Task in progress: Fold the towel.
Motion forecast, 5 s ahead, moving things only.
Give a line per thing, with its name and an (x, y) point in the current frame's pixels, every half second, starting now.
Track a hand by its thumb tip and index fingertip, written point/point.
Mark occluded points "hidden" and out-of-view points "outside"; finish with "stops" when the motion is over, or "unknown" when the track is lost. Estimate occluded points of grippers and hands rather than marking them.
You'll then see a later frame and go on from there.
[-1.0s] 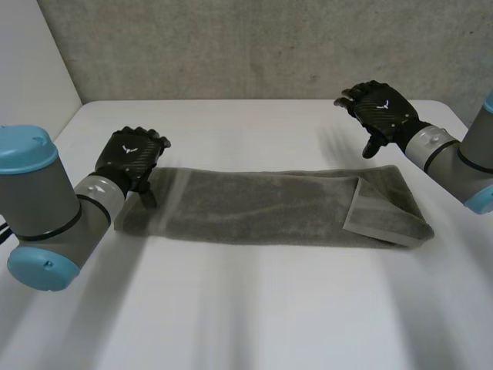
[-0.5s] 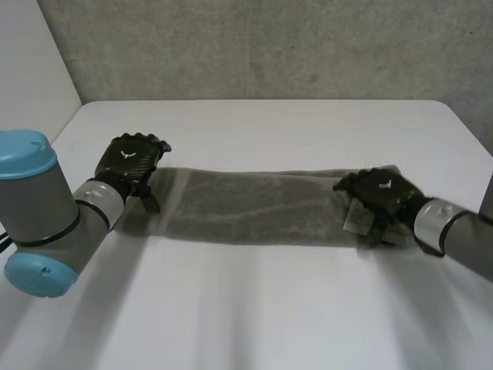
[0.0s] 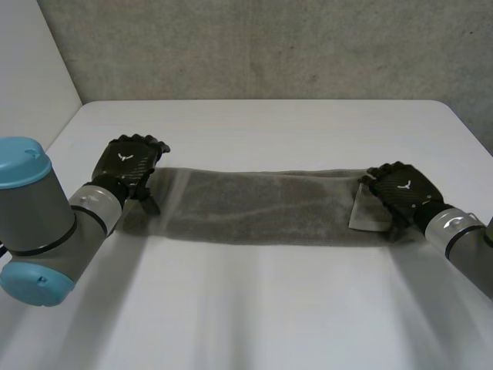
grey towel: (274, 207) (277, 205) (280, 203) (288, 202) (293, 201) (293, 201) (293, 202) (293, 203) (303, 197) (286, 202) (270, 207)
left hand: (156, 214)/(169, 150) (156, 214)/(169, 151) (156, 214)/(169, 151) (156, 214)/(169, 151) (156, 215)/(169, 151) (156, 215)/(169, 152) (157, 217)/(171, 155) (158, 218)/(173, 155) (158, 218)/(172, 154) (156, 215)/(169, 150) (171, 216)/(186, 148)
right hand: (392, 237)/(360, 181) (407, 208)/(383, 167) (423, 180)/(406, 153) (427, 182)/(415, 151) (432, 193)/(420, 152) (439, 217)/(419, 157) (442, 235)/(421, 196) (437, 228)/(420, 202) (433, 144)/(409, 111) (313, 170)/(285, 134) (301, 227)/(265, 176)

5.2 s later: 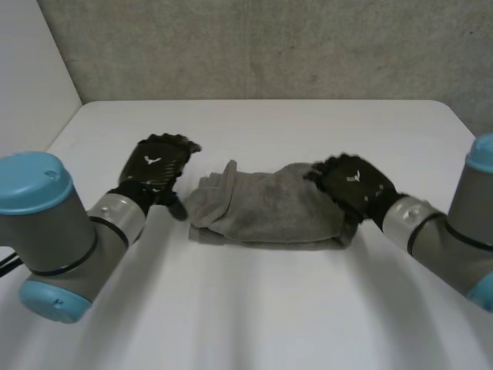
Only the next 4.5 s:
grey towel: (270, 207) (268, 208) (267, 209) (268, 210) (268, 210) (267, 209) (264, 210) (247, 208) stops
left hand: (183, 218)/(200, 149) (162, 218)/(170, 154) (155, 217)/(158, 157) (197, 219)/(206, 155) (204, 225)/(204, 173) (164, 216)/(165, 164) (207, 197)/(208, 142) (182, 194)/(178, 146) (172, 209)/(168, 160) (168, 224)/(165, 173)
right hand: (346, 238)/(305, 177) (341, 241)/(311, 197) (336, 243)/(316, 214) (335, 245)/(315, 216) (335, 246)/(315, 218) (338, 249)/(314, 215) (347, 261)/(309, 202) (346, 265)/(307, 205) (335, 261)/(304, 212) (325, 257)/(302, 219)

